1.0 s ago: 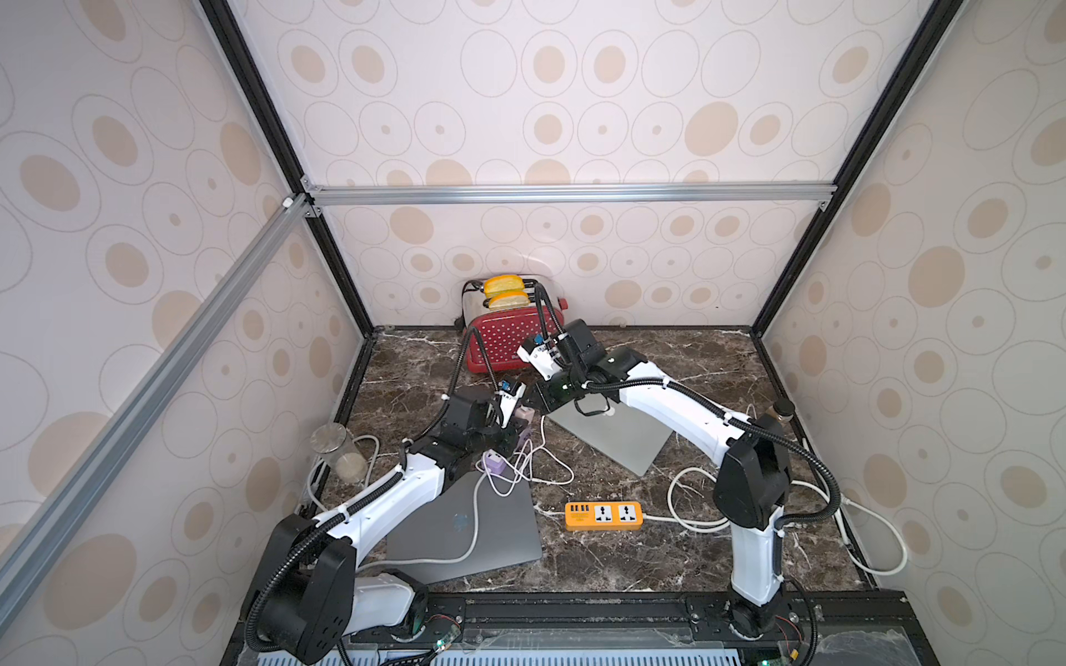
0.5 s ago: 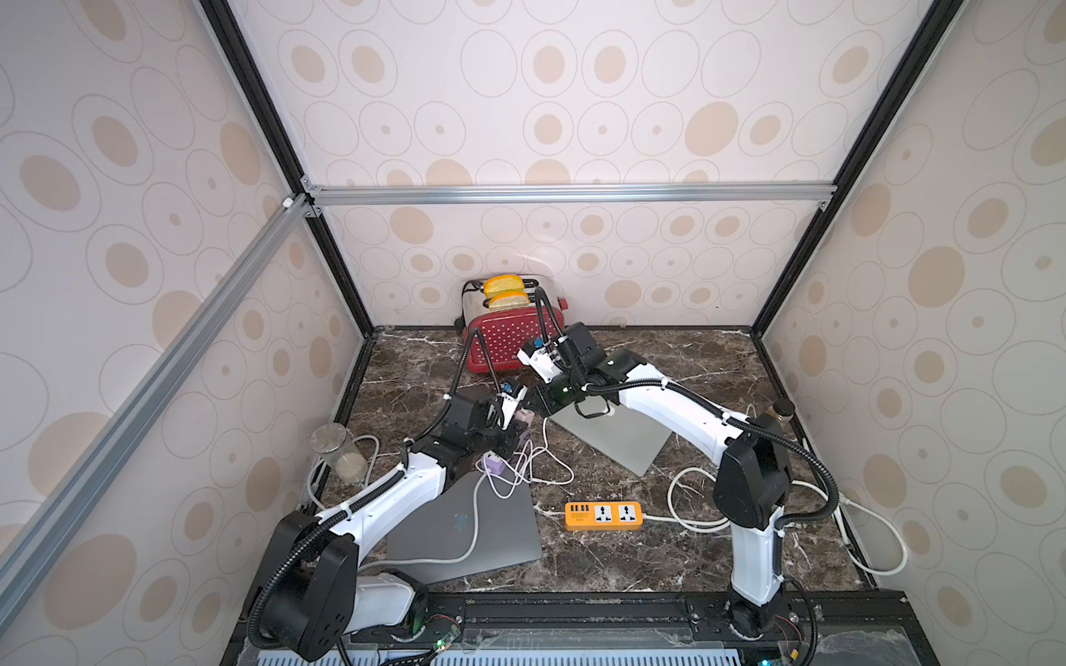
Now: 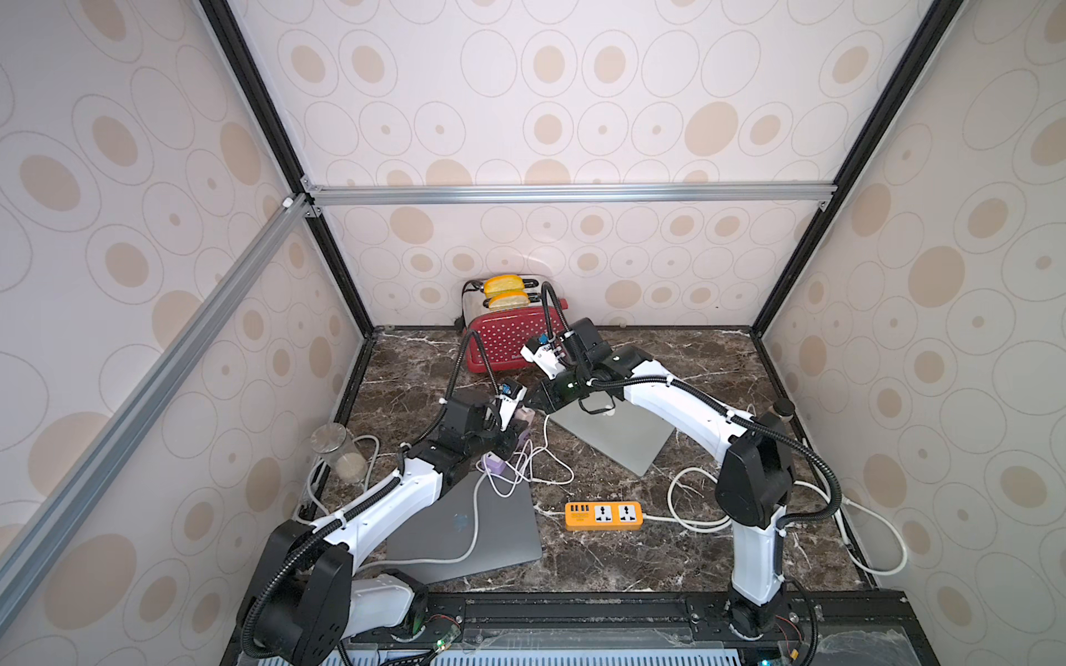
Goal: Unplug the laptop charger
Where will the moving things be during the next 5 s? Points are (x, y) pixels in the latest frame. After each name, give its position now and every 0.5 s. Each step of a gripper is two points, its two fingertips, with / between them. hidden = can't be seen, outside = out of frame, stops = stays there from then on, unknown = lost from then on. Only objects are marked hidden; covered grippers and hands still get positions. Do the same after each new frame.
pink charger brick: (525, 415) (528, 418) (511, 428) (501, 428) hidden hidden hidden (455, 423) stops
robot's left gripper: (513, 417)/(523, 423) (516, 421)/(525, 428) (501, 433)/(510, 440) (491, 428)/(501, 434) (453, 432)/(464, 433) (449, 426)/(460, 426) (444, 426)/(461, 426) (407, 413)/(452, 410) (393, 440)/(438, 436) (402, 425)/(444, 423) (397, 420)/(439, 416)
robot's right gripper: (528, 402)/(531, 401) (534, 408)/(536, 407) (570, 387)/(572, 387) (569, 408)/(571, 408) (549, 442)/(551, 442) (543, 454)/(545, 454) (542, 456)/(551, 453) (548, 436)/(577, 420) (650, 424)/(693, 408) (719, 457)/(769, 455) (696, 446)/(740, 441)

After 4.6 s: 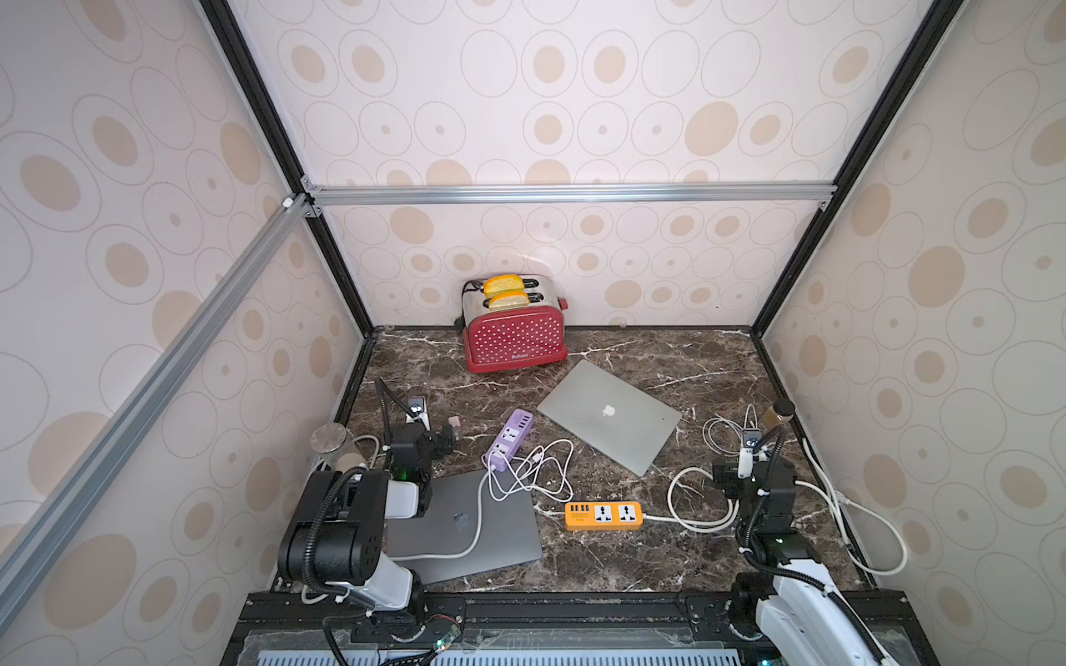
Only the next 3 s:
robot's right gripper: (725, 456)/(775, 457) (690, 436)/(732, 430) (694, 419)/(736, 415) (697, 419)/(740, 416) (697, 419)/(740, 416) (691, 422)/(733, 416) (699, 420)/(743, 418)

